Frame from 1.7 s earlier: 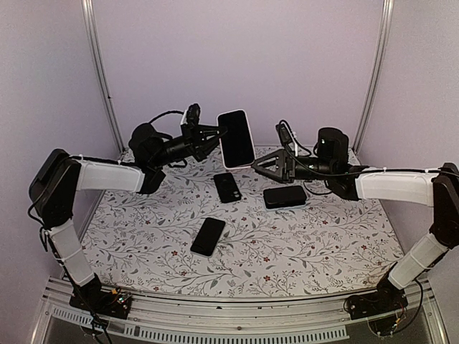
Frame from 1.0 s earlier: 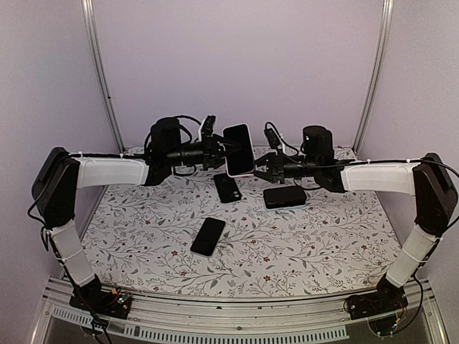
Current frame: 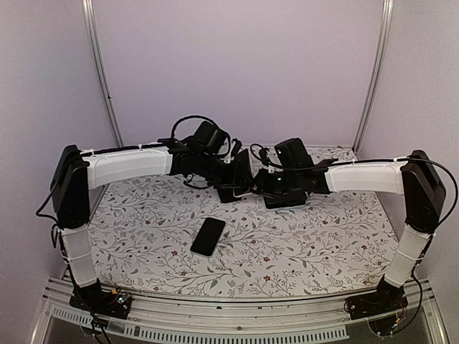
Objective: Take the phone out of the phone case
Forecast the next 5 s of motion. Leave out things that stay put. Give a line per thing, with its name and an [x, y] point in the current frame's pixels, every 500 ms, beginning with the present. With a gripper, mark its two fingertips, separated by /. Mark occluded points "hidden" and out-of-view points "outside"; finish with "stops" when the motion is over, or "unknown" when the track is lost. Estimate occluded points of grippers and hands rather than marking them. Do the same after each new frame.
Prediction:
purple phone with black screen: [243, 173] [244, 177] [245, 182] [247, 185] [246, 186] [239, 185] [218, 184] [188, 202] [180, 214] [182, 223] [183, 225]
pink phone case: [244, 173] [246, 178] [248, 182] [251, 185] [251, 186] [252, 183] [255, 177] [255, 169] stops
robot's left gripper: [237, 184]/[253, 183] [234, 183]/[251, 182] [243, 184]/[252, 183] [247, 189]/[249, 188] [248, 190]/[249, 190] [241, 188]/[242, 187] [210, 189]/[211, 189] [183, 204]/[184, 204] [178, 223]/[180, 223] [181, 226]/[189, 230] [188, 210]/[198, 212]
robot's right gripper: [247, 189]/[249, 189] [248, 193]/[250, 194] [252, 194]/[255, 194] [252, 198]/[255, 197] [252, 200]/[255, 199] [251, 197]/[254, 196] [269, 191]/[272, 190] [265, 181]/[268, 181] [264, 181]/[266, 181] [263, 181]/[265, 181] [262, 174]/[264, 174]

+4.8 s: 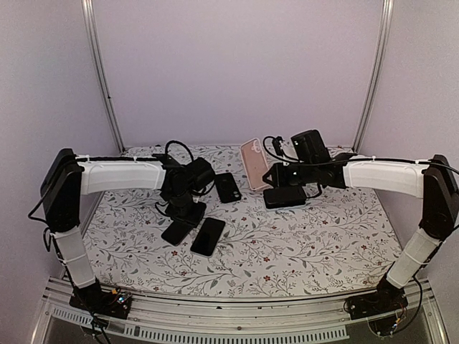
pink phone case: [255, 165] [255, 170] [254, 175] [253, 179] stops
dark phone with black screen: [285, 196] [285, 196] [285, 196] [285, 196] [285, 196] [285, 196] [281, 204] [279, 208] stops
black phone case: [285, 196] [285, 196] [285, 196] [285, 196] [285, 196] [285, 196] [281, 204] [279, 209] stops
phone in light blue case: [285, 201] [285, 201] [285, 201] [285, 201] [285, 201] [285, 201] [279, 208] [277, 212] stops
robot's left gripper: [186, 222]/[196, 225] [191, 194]/[202, 194] [191, 193]/[201, 193] [192, 194]/[202, 193] [194, 193]/[203, 192] stops
robot's right gripper: [265, 179]/[267, 179] [258, 170]/[260, 171] [254, 186]/[262, 188] [252, 184]/[269, 186] [259, 184]/[279, 183] [267, 187]/[285, 186] [272, 200]/[290, 198] [270, 211]/[292, 206] [266, 213]/[289, 207] [269, 215]/[293, 207] [272, 219]/[293, 212]

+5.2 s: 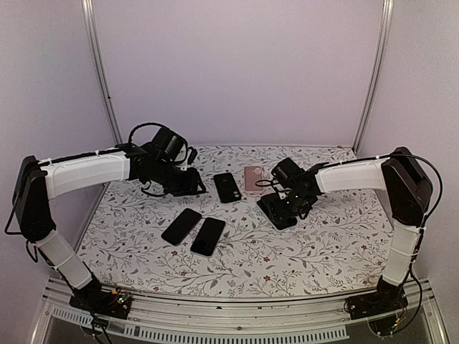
dark phone with black screen: [278, 210] [276, 201] [246, 187] [241, 184] [236, 179] [231, 163] [230, 151] [230, 149] [232, 149] [236, 148] [244, 158]
black phone case: [278, 211] [276, 201] [246, 188] [241, 185] [236, 179] [231, 163] [230, 151] [230, 149] [232, 149] [236, 148] [244, 158]
robot's left gripper: [196, 192]/[205, 191] [204, 189]/[212, 187] [218, 182]/[226, 177] [225, 177]/[228, 174] [227, 171]/[228, 170] [213, 144]/[213, 143] [212, 137]/[212, 136] [211, 135]/[211, 135] [216, 139]/[215, 138] [219, 135]/[218, 134] [230, 141]/[228, 141]
robot's right gripper: [273, 219]/[292, 212] [270, 210]/[289, 204] [242, 198]/[263, 190] [232, 198]/[253, 189] [230, 196]/[255, 186] [249, 176]/[267, 172] [254, 170]/[267, 169] [257, 167]/[266, 170] [262, 172]/[268, 176] [263, 171]/[267, 175] [264, 176]/[273, 184]

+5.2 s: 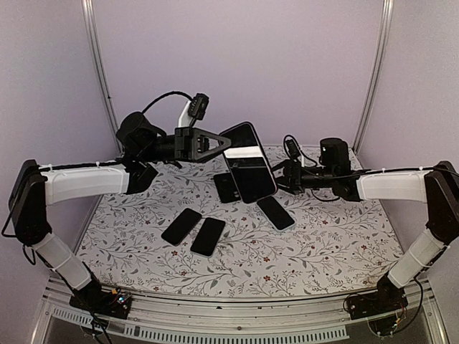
dark phone with black screen: [248, 163] [246, 163] [243, 163] [243, 163] [248, 167] [249, 171] [247, 168] [245, 160] [244, 151] [245, 147] [246, 151]
black phone case: [248, 163] [246, 163] [243, 163] [243, 163] [249, 168] [249, 172] [247, 168] [246, 160] [244, 151] [245, 146] [246, 145]
robot's left gripper: [232, 142]/[230, 142] [226, 142]/[226, 141] [227, 145]/[227, 144] [227, 145]/[227, 144] [237, 150]/[237, 149] [237, 160]/[240, 155] [225, 172]/[231, 164] [222, 178]/[225, 167] [231, 172]/[232, 160] [236, 167]/[234, 157] [237, 168]/[238, 159]
robot's right gripper: [263, 176]/[271, 183] [276, 165]/[279, 165] [270, 178]/[272, 176] [264, 182]/[267, 180] [249, 183]/[253, 186] [248, 184]/[249, 185] [247, 183]/[247, 184] [244, 165]/[245, 165] [242, 162]/[243, 163] [242, 159]/[243, 160] [243, 158]/[244, 159]

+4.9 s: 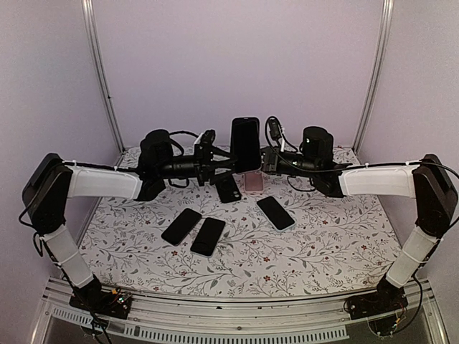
purple phone with black screen: [181, 226] [181, 226] [181, 226] [181, 226] [181, 226] [181, 226] [182, 227] [186, 230] [188, 231] stops
dark phone with black screen: [246, 148] [245, 172] [232, 185] [209, 188] [184, 186] [162, 186] [164, 202] [169, 219] [170, 223] [169, 226] [169, 227]
black phone case: [246, 145] [246, 146] [264, 154] [282, 162] [279, 172] [275, 180] stops
robot's left gripper: [237, 168]/[237, 159] [239, 165]/[240, 164] [228, 177]/[228, 177] [206, 183]/[207, 183] [181, 182]/[182, 181] [161, 179]/[162, 179] [165, 196]/[167, 196] [171, 214]/[172, 214] [165, 220]/[173, 219] [156, 211]/[172, 210] [166, 186]/[182, 183]
robot's right gripper: [243, 158]/[244, 159] [243, 158]/[244, 159] [263, 165]/[265, 166] [283, 172]/[285, 173] [276, 178]/[280, 180] [277, 178]/[290, 182] [282, 181]/[300, 185] [283, 174]/[300, 178] [284, 178]/[301, 183] [279, 184]/[298, 186] [270, 211]/[291, 207]

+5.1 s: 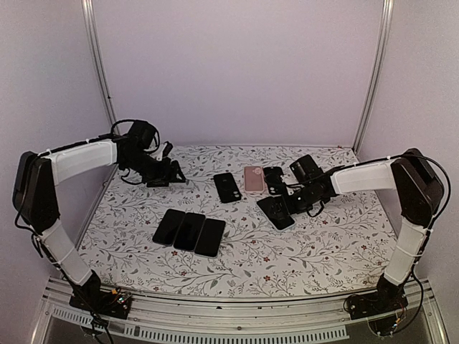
phone in light blue case: [276, 214] [276, 214] [275, 213] [274, 211] [274, 211] [274, 212] [270, 212] [261, 208] [252, 204] [245, 188] [239, 170]
robot's left gripper: [169, 185]/[185, 181] [184, 179]/[200, 173] [193, 173]/[206, 165] [208, 183]/[219, 172] [210, 185]/[221, 173] [210, 187]/[222, 175] [221, 199]/[232, 187] [233, 203]/[243, 192] [238, 197]/[241, 193] [241, 187]/[242, 185] [226, 159]/[227, 157]
robot's right gripper: [269, 214]/[291, 209] [271, 224]/[293, 214] [272, 224]/[288, 216] [265, 218]/[285, 210] [266, 224]/[289, 215] [266, 222]/[285, 215] [265, 219]/[284, 212] [252, 219]/[271, 211] [244, 214]/[264, 207] [240, 208]/[265, 200] [250, 184]/[269, 180]

